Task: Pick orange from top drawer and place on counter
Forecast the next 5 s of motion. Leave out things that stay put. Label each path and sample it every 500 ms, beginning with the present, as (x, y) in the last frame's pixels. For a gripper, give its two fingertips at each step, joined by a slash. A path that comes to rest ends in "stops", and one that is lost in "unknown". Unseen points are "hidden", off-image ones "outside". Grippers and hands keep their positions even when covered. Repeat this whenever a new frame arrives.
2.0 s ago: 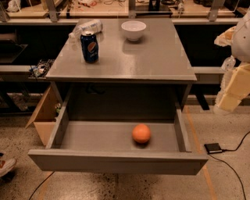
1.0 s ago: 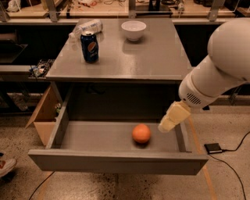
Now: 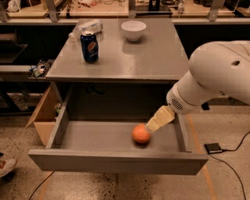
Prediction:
orange: (141, 134) (141, 134) (141, 134) (141, 134) (142, 134) (142, 134) (141, 134) (140, 135) (139, 134) (140, 126) (144, 119)
robot gripper: (148, 130)/(153, 116) (141, 135)/(147, 121) (134, 141)/(141, 127) (131, 143)/(138, 128) (129, 144)/(136, 128) (129, 144)/(137, 128) (129, 143)/(137, 128) (131, 143)/(137, 130) (131, 142)/(136, 129) (134, 134)/(139, 122) (137, 128)/(142, 114)

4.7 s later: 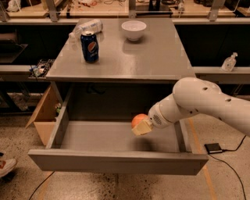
orange: (141, 123) (145, 116) (149, 109) (157, 95) (161, 85) (155, 71) (148, 57) (146, 54) stops
robot gripper: (135, 132)/(139, 119) (139, 126)/(143, 112) (142, 119)/(146, 105) (149, 106)/(153, 91) (152, 96)/(156, 81) (146, 82)/(150, 67) (141, 69)/(144, 55) (138, 64)/(142, 51) stops

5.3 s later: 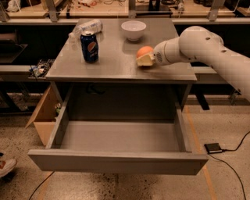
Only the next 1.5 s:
orange: (146, 55) (145, 55) (149, 56) (153, 57)
robot gripper: (138, 62)/(141, 52) (134, 65)/(141, 50) (132, 66)/(146, 50) (132, 66)/(150, 51)

